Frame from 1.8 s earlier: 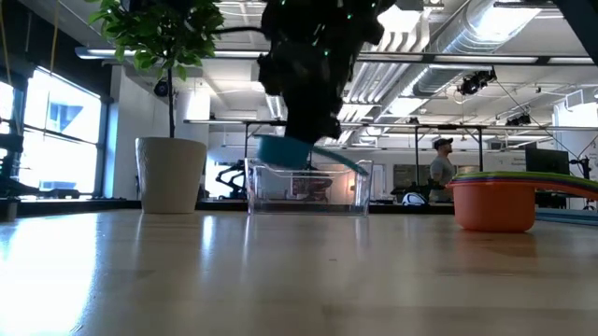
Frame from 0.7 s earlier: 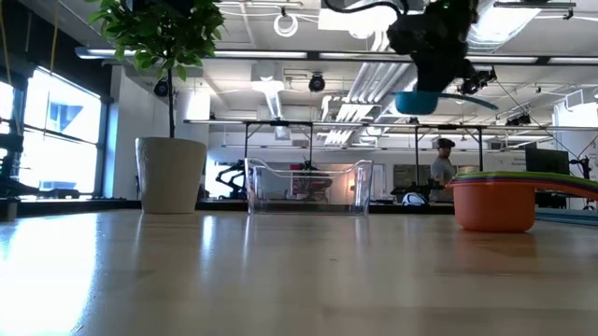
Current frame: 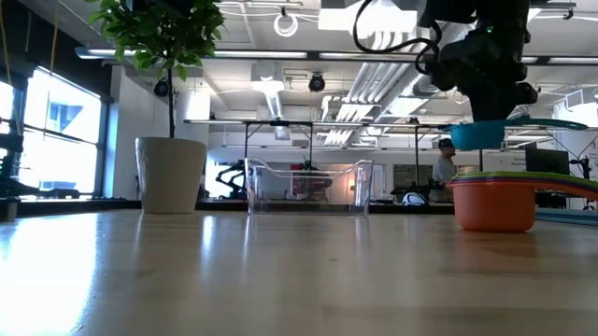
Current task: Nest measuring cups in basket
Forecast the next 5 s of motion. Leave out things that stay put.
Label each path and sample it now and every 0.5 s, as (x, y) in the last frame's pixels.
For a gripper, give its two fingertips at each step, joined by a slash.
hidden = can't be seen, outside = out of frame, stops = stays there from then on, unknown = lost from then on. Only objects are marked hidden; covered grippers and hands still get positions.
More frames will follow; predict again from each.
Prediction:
teal measuring cup: (491, 133) (504, 149) (504, 160) (503, 164) (506, 174) stops
robot's left gripper: (191, 17)/(193, 11) (191, 17)/(193, 11) (191, 17)/(193, 11) (192, 17)/(194, 11) (192, 17)/(194, 11) (160, 43)/(161, 35) (124, 70)/(128, 57) (111, 85)/(111, 67) (62, 93)/(50, 72) (40, 125)/(17, 106) outside
robot's right gripper: (482, 143)/(482, 143) (496, 157)/(496, 157) (495, 167)/(495, 167) (492, 170)/(493, 170) (499, 170)/(503, 171) (463, 141)/(467, 143) (433, 115)/(437, 116) (431, 113)/(435, 115) (427, 112)/(433, 115) (423, 111)/(429, 113) (422, 111)/(428, 113)

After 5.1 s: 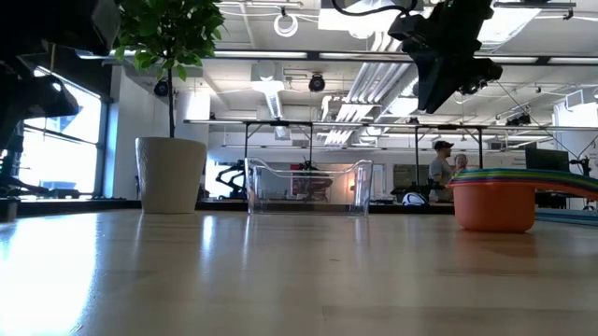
small purple measuring cup: hidden hidden hidden hidden (238, 189) (248, 195) (253, 201) (253, 208) (260, 217) stops
robot's left gripper: outside outside outside outside (214, 199)/(215, 198) (261, 199)/(262, 198) (260, 201)/(263, 199) (258, 202)/(264, 199) (255, 204)/(267, 198) (254, 196)/(267, 188) (245, 138)/(253, 128)
robot's right gripper: (422, 111)/(428, 113) (421, 111)/(427, 113) (421, 111)/(427, 113) (420, 111)/(427, 113) (420, 111)/(427, 113) (421, 111)/(427, 113) (422, 111)/(426, 113) (422, 111)/(426, 113) (422, 111)/(426, 113) (404, 103)/(408, 106) (371, 68)/(377, 75)

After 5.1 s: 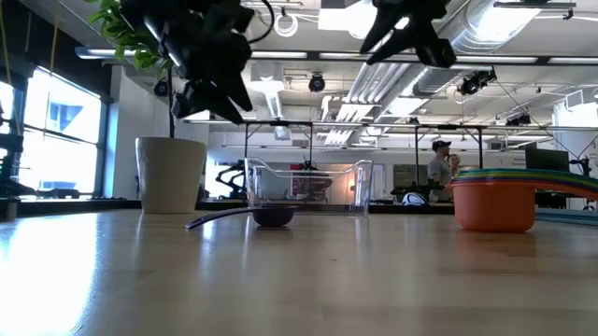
robot's left gripper: (243, 123)/(250, 113) (222, 80)/(225, 68) (203, 71)/(205, 59) (194, 77)/(195, 66) (195, 79)/(197, 68) stops
robot's right gripper: (362, 57)/(368, 65) outside/(320, 5) outside (282, 52)/(286, 61) (270, 130)/(276, 139) (277, 152)/(285, 160) (290, 156)/(298, 164) (297, 104)/(304, 109) (304, 110)/(315, 118) (303, 134)/(323, 144) (292, 171)/(316, 180)

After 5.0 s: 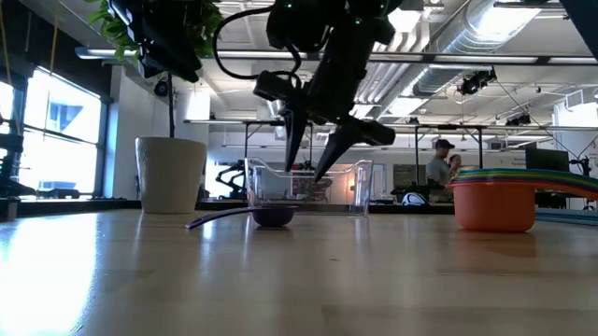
small purple measuring cup: (260, 217) (260, 217) (261, 217) (263, 217) (269, 206) (327, 152) (410, 120) (470, 128) (497, 145) (506, 161) (507, 173)
robot's left gripper: (198, 81)/(199, 71) (198, 81)/(199, 71) (198, 81)/(200, 72) (198, 81)/(200, 72) (198, 81)/(200, 72) (198, 81)/(199, 72) (198, 83)/(202, 73) (199, 87)/(206, 78) stops
robot's right gripper: (292, 171)/(316, 180) (279, 193)/(304, 202) (283, 203)/(306, 211) (289, 216)/(297, 218) (300, 209)/(300, 209) (330, 147)/(330, 147) (399, 120)/(399, 120) (450, 136)/(450, 136) (472, 150)/(472, 150) (475, 159)/(474, 159) (476, 159)/(468, 160)

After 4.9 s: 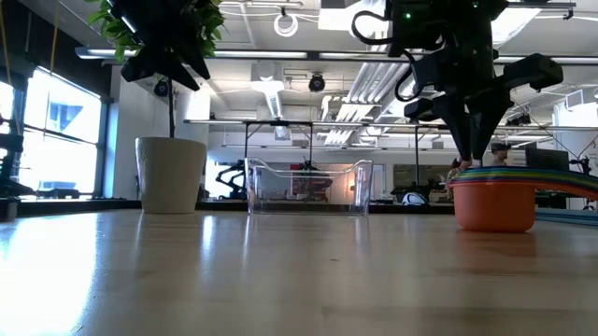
robot's left gripper: (200, 89)/(209, 80) (200, 89)/(208, 80) (198, 65)/(203, 55) (188, 57)/(189, 46) (159, 54)/(156, 43) (147, 74)/(144, 64) (149, 101)/(146, 94) (148, 106)/(145, 101) (148, 109)/(146, 105) (146, 100)/(140, 95) (156, 89)/(149, 83)
robot's right gripper: (476, 159)/(468, 160) (477, 164)/(471, 164) (476, 165)/(474, 165) (469, 144)/(470, 145) (430, 132)/(433, 134) (426, 131)/(430, 133) stops

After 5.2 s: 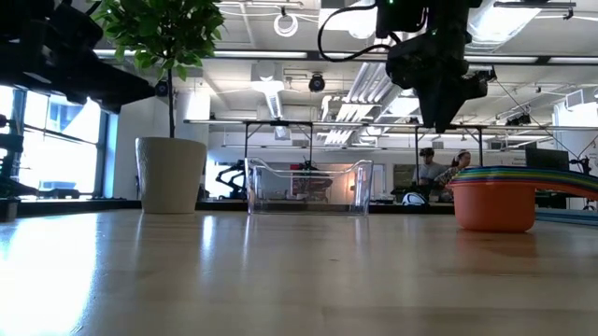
teal measuring cup: (507, 177) (507, 177) (507, 177) (507, 177) (507, 177) (507, 177) (507, 177) (495, 178) (482, 178) (470, 179) (457, 179)
small purple measuring cup: (507, 173) (507, 173) (507, 173) (507, 173) (507, 173) (507, 173) (507, 173) (495, 173) (482, 173) (470, 174) (458, 174)
large orange measuring cup: (502, 204) (502, 204) (502, 204) (502, 204) (502, 204) (502, 204) (502, 204) (490, 204) (477, 204) (465, 203) (453, 202)
green measuring cup: (506, 183) (506, 183) (506, 183) (506, 183) (506, 183) (506, 183) (506, 183) (494, 183) (481, 184) (469, 184) (457, 183)
robot's right gripper: (428, 128)/(438, 133) (459, 128)/(464, 133) (494, 106)/(495, 113) (541, 122)/(540, 130) (537, 127)/(531, 141) (554, 149)/(538, 162) (549, 167)/(533, 174) (556, 196)/(543, 199) (545, 199)/(539, 201) (513, 198)/(511, 200) (504, 197)/(505, 199)

